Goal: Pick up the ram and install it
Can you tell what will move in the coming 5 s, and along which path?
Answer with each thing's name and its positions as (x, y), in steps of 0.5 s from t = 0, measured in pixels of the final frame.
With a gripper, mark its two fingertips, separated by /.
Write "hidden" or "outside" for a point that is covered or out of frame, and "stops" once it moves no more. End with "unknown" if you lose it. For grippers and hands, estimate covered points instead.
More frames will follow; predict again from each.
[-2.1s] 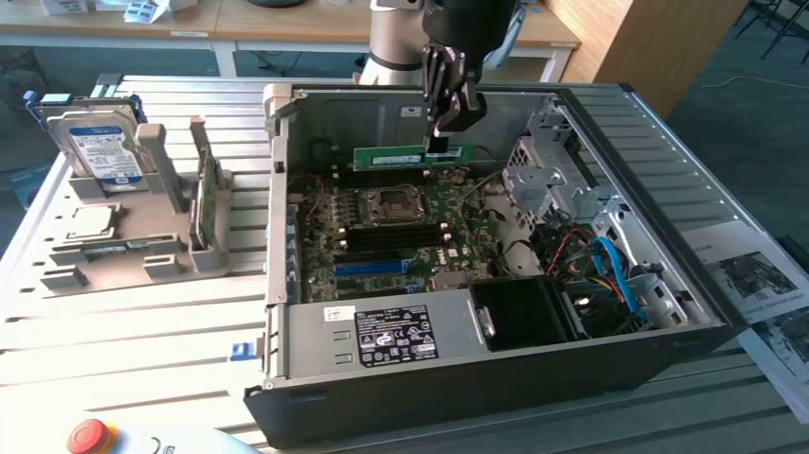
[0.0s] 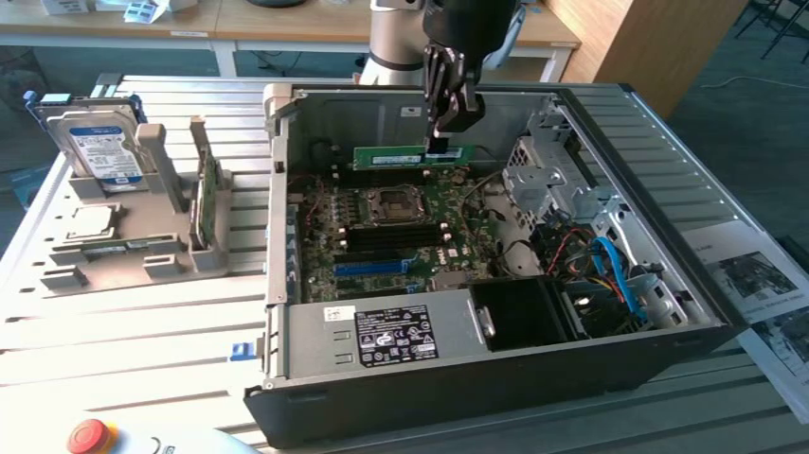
green RAM stick: (412, 158) (411, 156) (411, 155) (411, 155) (411, 155) (411, 156) (411, 160) (410, 164) (409, 168) (408, 172) (408, 176)
gripper: (432, 150)/(433, 151) (432, 149)/(432, 150) (431, 147)/(432, 148) (431, 147)/(432, 148) (431, 147)/(432, 148) (431, 149)/(431, 150) (430, 153)/(431, 154) (429, 158)/(429, 159) (428, 162)/(429, 163) (427, 166)/(428, 167) (426, 171)/(427, 172)

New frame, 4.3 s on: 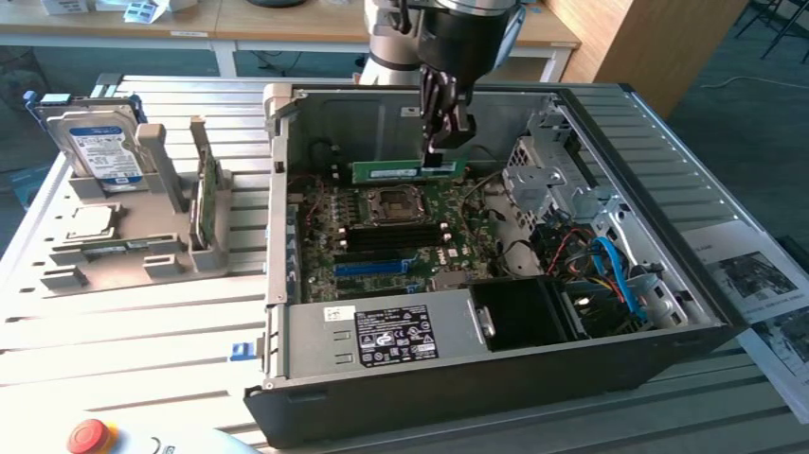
green RAM stick: (408, 170) (408, 174) (407, 179) (407, 182) (406, 186) (405, 189) (405, 193) (404, 196) (403, 200) (402, 204) (402, 207)
gripper: (428, 164)/(428, 165) (427, 169)/(427, 170) (426, 173)/(426, 174) (425, 177)/(425, 178) (424, 180)/(424, 181) (423, 184)/(424, 185) (422, 187)/(423, 188) (422, 191)/(422, 191) (421, 194)/(421, 195) (420, 198)/(421, 199) (420, 201)/(420, 202)

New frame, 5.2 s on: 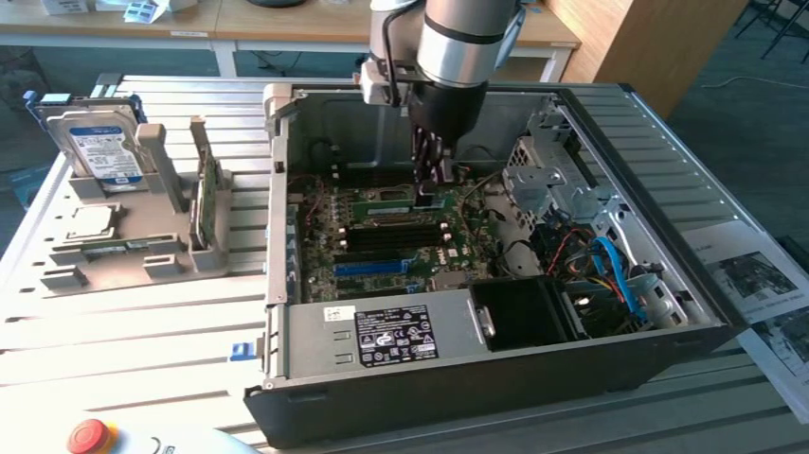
green RAM stick: (402, 208) (401, 211) (400, 215) (399, 218) (399, 222) (398, 225) stops
gripper: (419, 202)/(420, 203) (419, 205)/(419, 206) (418, 208)/(418, 209) (417, 212)/(418, 212) (417, 214)/(417, 215) (416, 217)/(417, 218) stops

